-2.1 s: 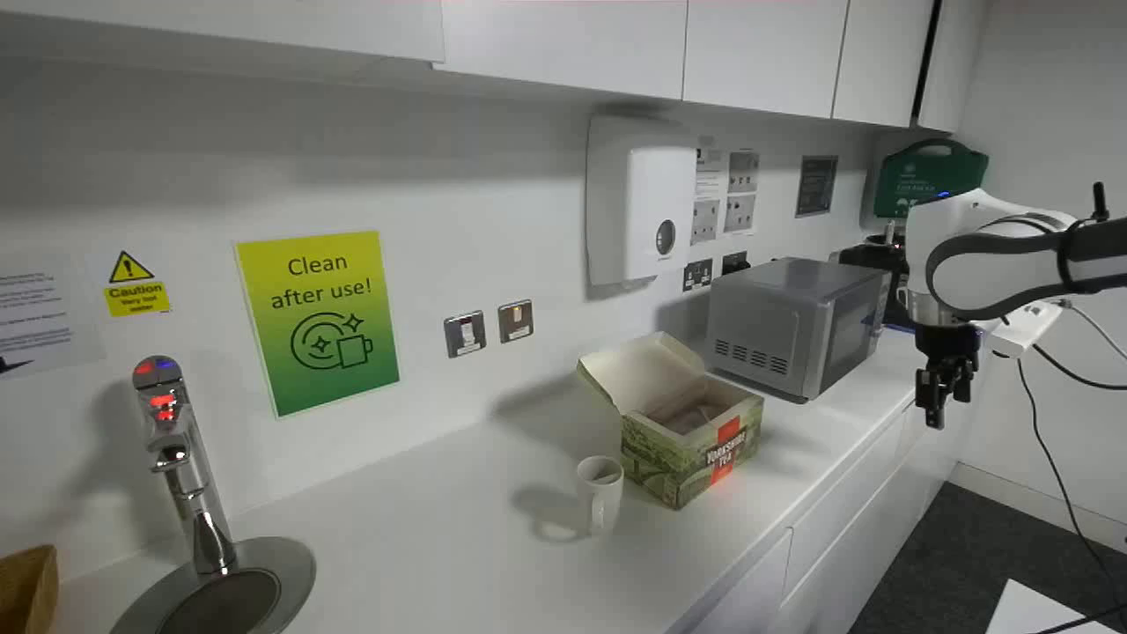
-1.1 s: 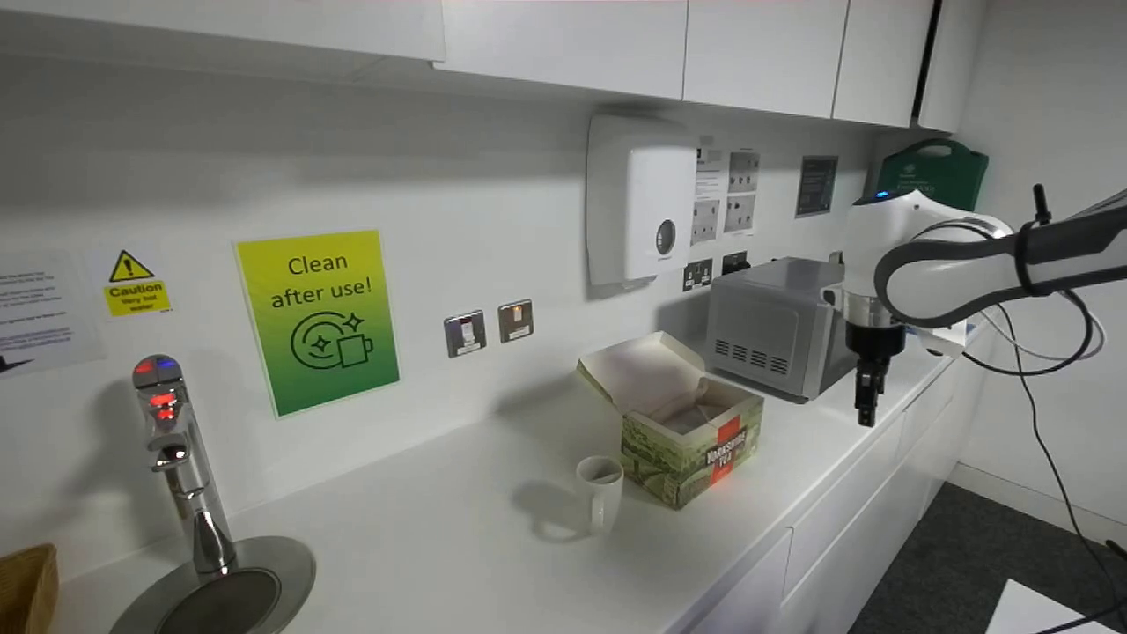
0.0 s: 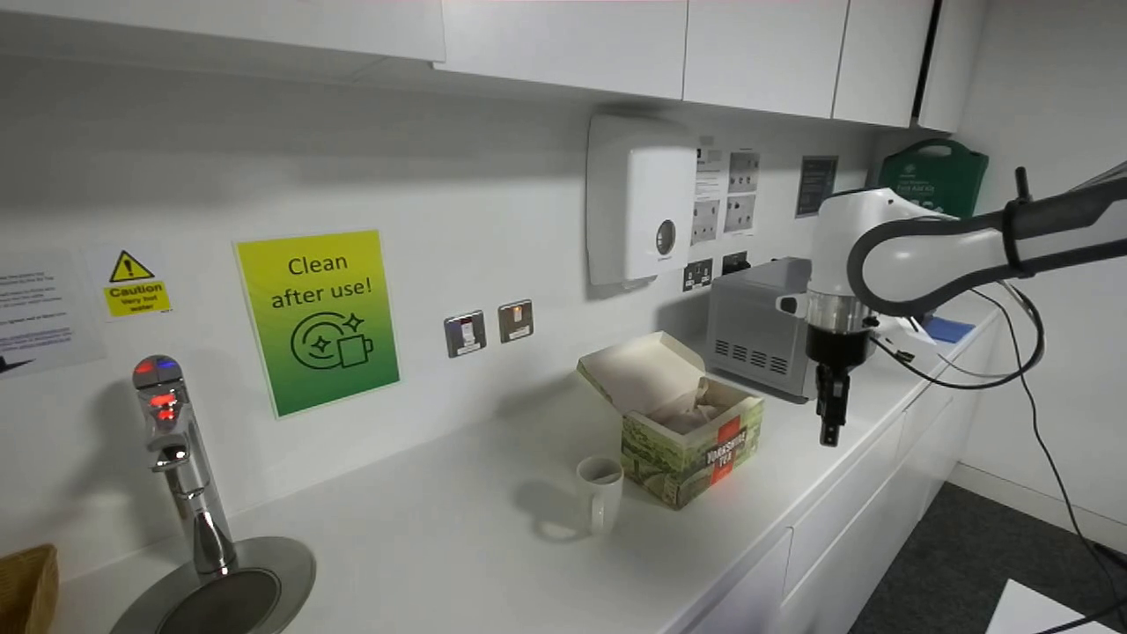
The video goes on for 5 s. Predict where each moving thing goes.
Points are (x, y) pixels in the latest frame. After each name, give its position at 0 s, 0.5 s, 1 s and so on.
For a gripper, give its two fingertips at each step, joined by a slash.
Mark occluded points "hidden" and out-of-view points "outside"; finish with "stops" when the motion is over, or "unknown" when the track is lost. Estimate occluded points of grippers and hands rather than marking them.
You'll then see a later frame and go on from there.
gripper: (822, 415)/(827, 443) (806, 422)/(811, 455) (754, 428)/(761, 464) (704, 420)/(727, 450) (703, 421)/(727, 451) (693, 428)/(714, 457) (656, 444)/(673, 474) (642, 444)/(659, 475) (639, 438)/(656, 469) (632, 429)/(653, 460) (640, 409)/(668, 434)

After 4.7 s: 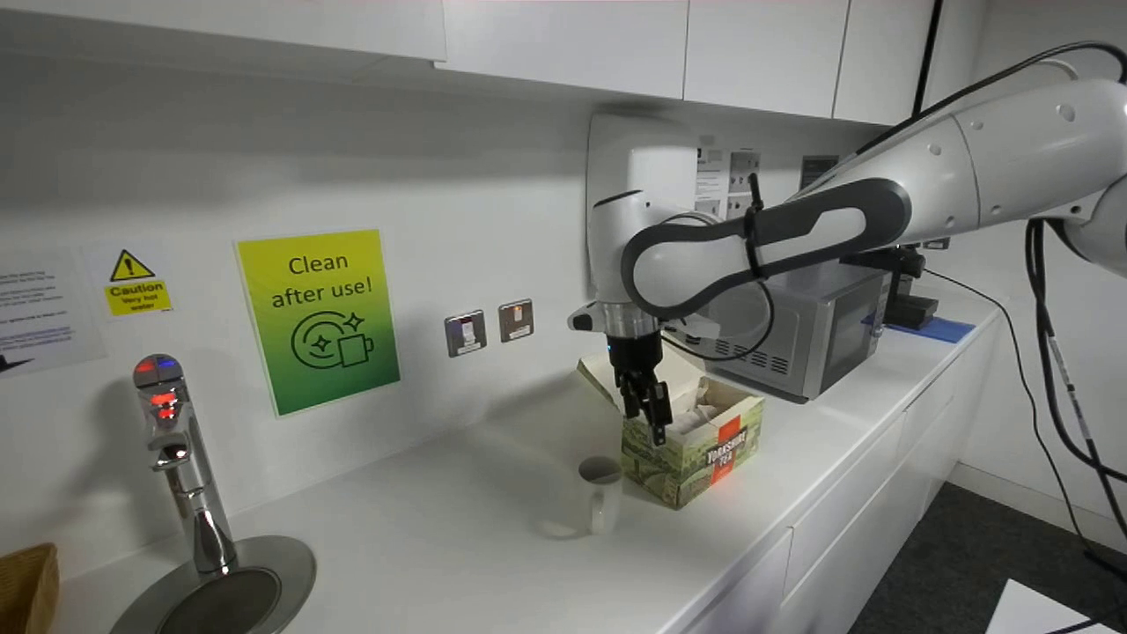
gripper: (633, 418)/(657, 445) (641, 414)/(670, 438) (633, 441)/(655, 459) (612, 435)/(634, 455) (605, 433)/(623, 453) (601, 448)/(616, 467) (593, 453)/(607, 470) (590, 458)/(600, 470) stops

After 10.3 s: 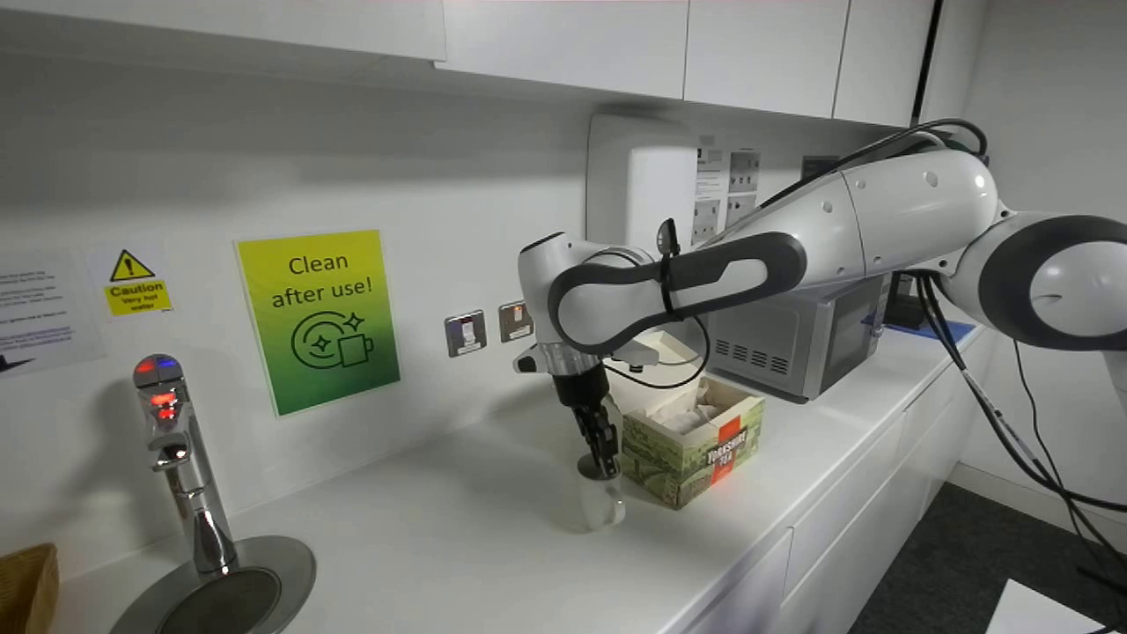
white tea bag: (599, 481) (599, 481) (599, 481) (599, 481) (600, 484) (600, 484) (600, 484) (600, 479) (597, 466) (592, 448) (596, 420)
gripper: (602, 463)/(611, 475) (602, 463)/(611, 474) (603, 463)/(612, 474) (604, 464)/(612, 475) (605, 470)/(613, 480) (610, 478)/(610, 478) (609, 477)/(609, 477) (605, 470)/(606, 470) (602, 456)/(602, 456) (599, 436)/(599, 437) (599, 407)/(600, 408)

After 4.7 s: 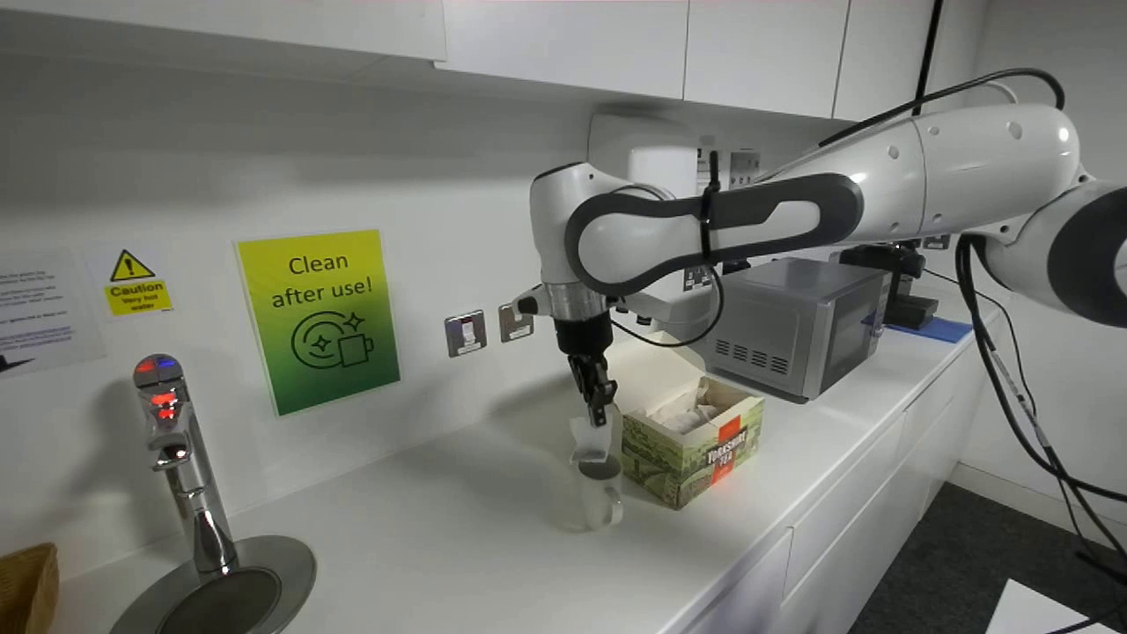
white tea bag: (590, 439) (602, 403) (622, 372) (653, 367) (680, 372) (685, 387) (690, 402) (694, 413) (695, 414) (696, 413) (696, 403)
gripper: (598, 424)/(599, 425) (606, 391)/(606, 391) (631, 362)/(632, 362) (663, 357)/(663, 357) (689, 363)/(689, 363) (701, 376)/(701, 376) (701, 396)/(701, 396) (700, 407)/(700, 408) (701, 411)/(701, 411) (702, 405)/(702, 405) (703, 393)/(703, 393)

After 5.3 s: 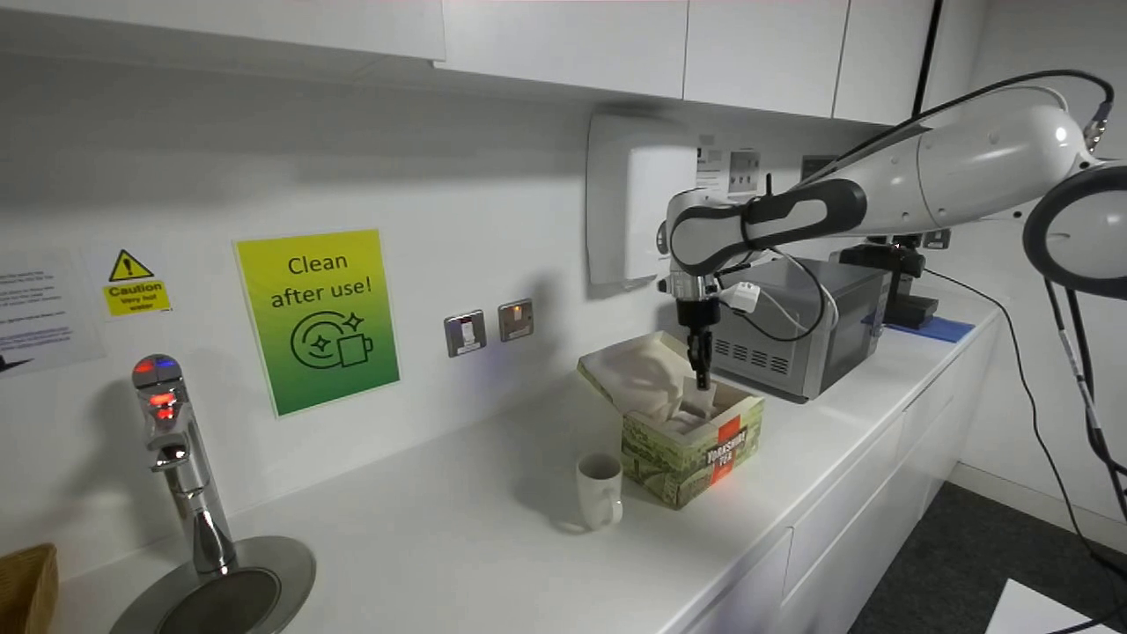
gripper: (704, 389)/(704, 390) (706, 386)/(706, 386) (713, 383)/(713, 383) (717, 381)/(717, 381) (720, 381)/(719, 381) (723, 380)/(723, 381) (727, 375)/(722, 383) (727, 366)/(717, 381) (708, 358)/(701, 374) (698, 351)/(692, 369) (698, 352)/(693, 370)

